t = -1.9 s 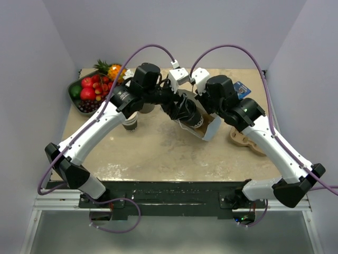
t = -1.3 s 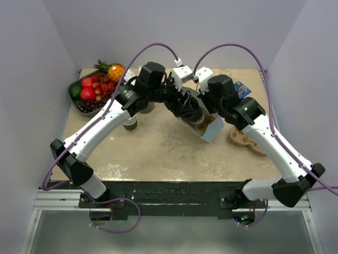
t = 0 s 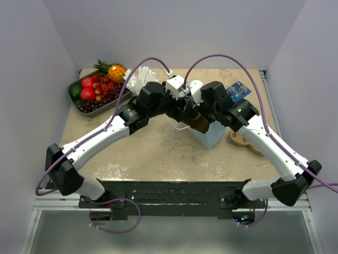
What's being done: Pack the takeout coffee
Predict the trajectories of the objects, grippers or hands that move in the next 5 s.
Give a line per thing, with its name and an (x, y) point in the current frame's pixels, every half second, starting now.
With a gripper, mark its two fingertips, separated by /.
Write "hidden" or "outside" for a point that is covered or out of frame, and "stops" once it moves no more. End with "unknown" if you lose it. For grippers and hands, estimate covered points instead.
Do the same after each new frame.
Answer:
light blue paper bag: (204, 124) (192, 115) (188, 114) (185, 119) (184, 124) (183, 131) (182, 137) (181, 141) (180, 141) (181, 142) (183, 140)
black lidded coffee cup: (190, 112) (185, 117) (180, 113) (182, 116) hidden hidden hidden hidden hidden hidden (174, 139)
brown cardboard cup carrier: (199, 122) (196, 114) (193, 116) (192, 122) (192, 125) (190, 130) (188, 135) (188, 138) (186, 144) stops
robot's left gripper: (178, 101)/(191, 112) (175, 107)/(185, 122) (180, 98)/(186, 116) (184, 110)/(181, 129) (189, 114)/(180, 131) (181, 116)/(171, 132) (175, 122)/(167, 137) (175, 124)/(167, 140) (174, 124)/(168, 141) (176, 129)/(171, 145) (179, 128)/(174, 143)
robot's right gripper: (207, 111)/(207, 111) (196, 97)/(197, 97) (193, 101)/(193, 101) (193, 107)/(193, 107) (192, 110)/(192, 110) (191, 114)/(191, 114) (189, 121)/(189, 121) (186, 126)/(186, 125) (187, 125)/(187, 124) (188, 124)/(189, 123) (194, 119)/(195, 118)

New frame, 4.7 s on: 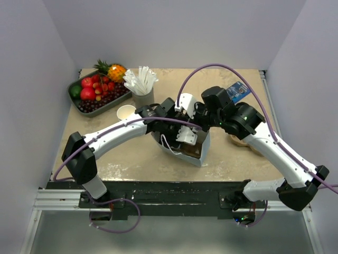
robot's left gripper: (178, 129)/(172, 144) (179, 127)/(174, 143) (179, 127)/(176, 142) (178, 126)/(176, 142) (180, 126)/(177, 146) (182, 127)/(178, 147) (183, 125)/(180, 145) (188, 117)/(186, 138) (181, 97)/(185, 120) (137, 43)/(149, 53) (133, 66)/(141, 71)
robot's right gripper: (191, 122)/(191, 121) (195, 118)/(195, 117) (196, 117)/(196, 116) (192, 119)/(194, 116) (191, 119)/(194, 114) (191, 119)/(194, 113) (191, 117)/(197, 107) (191, 113)/(198, 100) (190, 113)/(197, 97) (197, 86)/(209, 74) (195, 86)/(207, 76)

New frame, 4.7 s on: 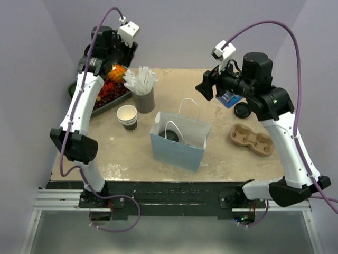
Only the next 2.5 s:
white wrapped straw: (138, 88) (138, 88) (138, 88) (138, 88) (142, 62) (152, 78)
robot's left gripper: (126, 50)/(135, 56) (135, 68)/(141, 72) (136, 74)/(140, 77) (138, 76)/(138, 76) (134, 53)/(134, 53) (129, 68)/(129, 68)
robot's right gripper: (196, 86)/(208, 76) (195, 87)/(207, 77) (195, 89)/(207, 80) (196, 90)/(208, 80) (199, 88)/(211, 79) (211, 78)/(225, 71)

